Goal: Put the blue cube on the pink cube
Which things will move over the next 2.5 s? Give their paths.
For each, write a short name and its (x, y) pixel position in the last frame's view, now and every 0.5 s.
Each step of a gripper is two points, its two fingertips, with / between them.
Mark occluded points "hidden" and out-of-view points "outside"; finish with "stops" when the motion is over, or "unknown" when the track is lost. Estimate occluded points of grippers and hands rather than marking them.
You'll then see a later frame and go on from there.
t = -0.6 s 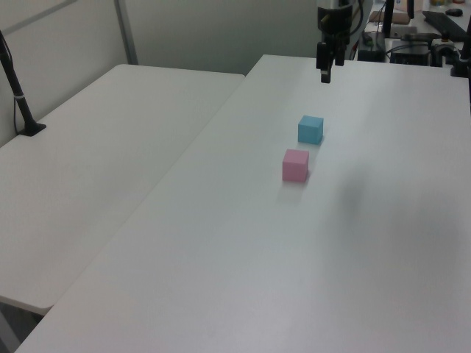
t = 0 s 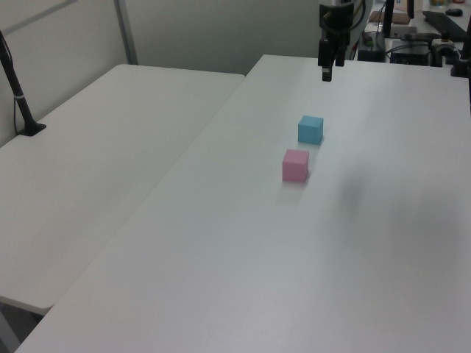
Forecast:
blue cube: (311, 129) (311, 129) (311, 129) (310, 130) (308, 127) (298, 130)
gripper: (339, 67)/(327, 81) (339, 70)/(329, 84) (325, 93)/(314, 107) (316, 118)/(306, 133) (309, 121)/(303, 131) (300, 119)/(294, 129)

